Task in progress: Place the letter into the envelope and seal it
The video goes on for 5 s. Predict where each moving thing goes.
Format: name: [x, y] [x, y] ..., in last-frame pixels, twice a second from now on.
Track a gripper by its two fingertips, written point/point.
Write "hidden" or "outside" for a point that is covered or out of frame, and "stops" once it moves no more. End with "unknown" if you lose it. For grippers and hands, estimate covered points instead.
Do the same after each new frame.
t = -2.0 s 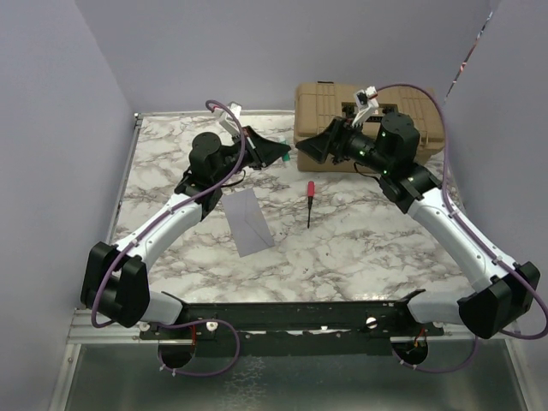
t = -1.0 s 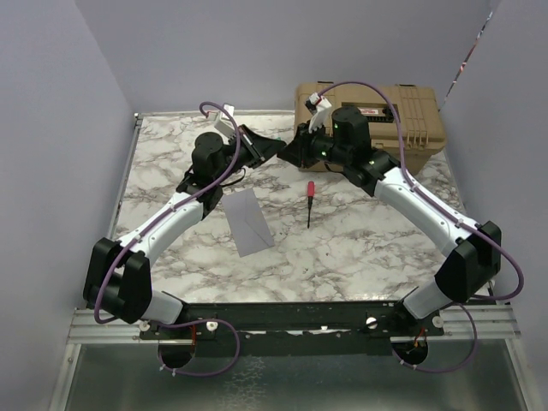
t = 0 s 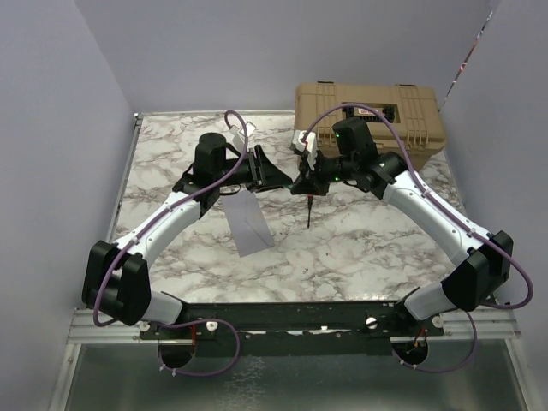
green glue stick: [287, 185] [289, 190] [264, 185] [256, 185] [253, 187] [252, 187] [261, 181] [273, 171] [278, 164] stops
white glue stick cap: hidden hidden hidden hidden hidden hidden hidden [304, 169] [299, 160] [296, 160] [295, 158]
robot's left gripper: [288, 183]/[292, 180] [291, 189]/[293, 188] [261, 182]/[264, 180] [254, 184]/[258, 182] [251, 185]/[255, 183] [249, 186]/[253, 184] [256, 186]/[259, 185] [269, 166]/[271, 167] [270, 159]/[272, 160] stops
robot's right gripper: [292, 188]/[292, 187] [293, 193]/[293, 192] [309, 197]/[325, 186] [337, 197]/[356, 198] [338, 201]/[348, 201] [341, 200]/[345, 200] [334, 184]/[336, 184] [303, 167]/[304, 166] [301, 163]/[301, 162] [297, 161]/[297, 161] [295, 162]/[295, 161]

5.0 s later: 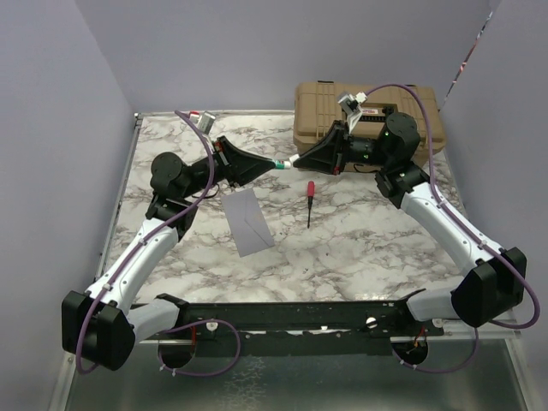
green glue stick: [280, 164] [281, 162] [279, 157] [276, 147] [275, 140] [274, 140] [268, 143] [268, 144] [269, 139] [269, 132] [269, 123]
white glue stick cap: [295, 158] [293, 159] [292, 154] [289, 143] [286, 135] [286, 136] [280, 139] [279, 139] [280, 136] [280, 128] [281, 120]
robot's left gripper: [273, 160]/[274, 162] [277, 161]/[278, 162] [274, 154]/[275, 155] [272, 145]/[272, 146] [272, 137]/[272, 138] [268, 137]/[267, 137] [264, 140]/[264, 141] [264, 141]/[264, 142] [266, 140]/[266, 140] [268, 135]/[267, 137] [269, 124]/[268, 126]
robot's right gripper: [295, 162]/[295, 161] [295, 164]/[295, 163] [294, 157]/[294, 156] [289, 148]/[289, 147] [283, 138]/[283, 138] [280, 144]/[283, 144] [282, 138]/[284, 139] [280, 138]/[280, 138] [278, 137]/[278, 137] [277, 132]/[277, 133] [276, 123]/[276, 123]

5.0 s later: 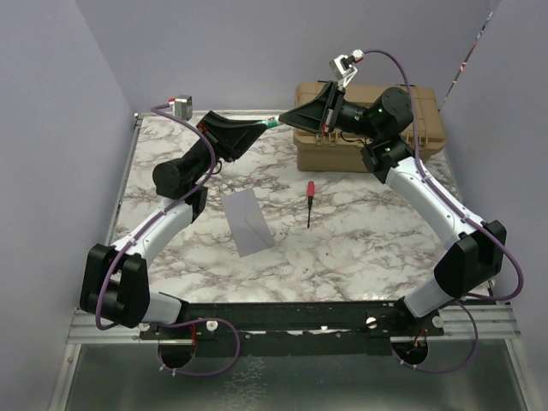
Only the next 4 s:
green glue stick: [269, 123] [269, 122] [271, 139] [280, 180] [285, 215] [291, 229] [293, 224] stops
white glue stick cap: [281, 120] [279, 119] [279, 135] [289, 180] [293, 218] [298, 234] [301, 231] stops
robot's left gripper: [269, 124]/[268, 126] [272, 124]/[272, 126] [275, 140]/[274, 141] [283, 177]/[282, 178] [289, 212]/[291, 210] [295, 233]/[298, 230] [291, 232]/[305, 222] [248, 176]/[271, 168] [149, 156]/[185, 142]
robot's right gripper: [276, 122]/[276, 123] [274, 123]/[274, 123] [277, 135]/[277, 135] [298, 144]/[308, 153] [314, 159]/[328, 168] [315, 165]/[327, 172] [318, 163]/[332, 172] [341, 156]/[364, 166] [379, 150]/[405, 162]

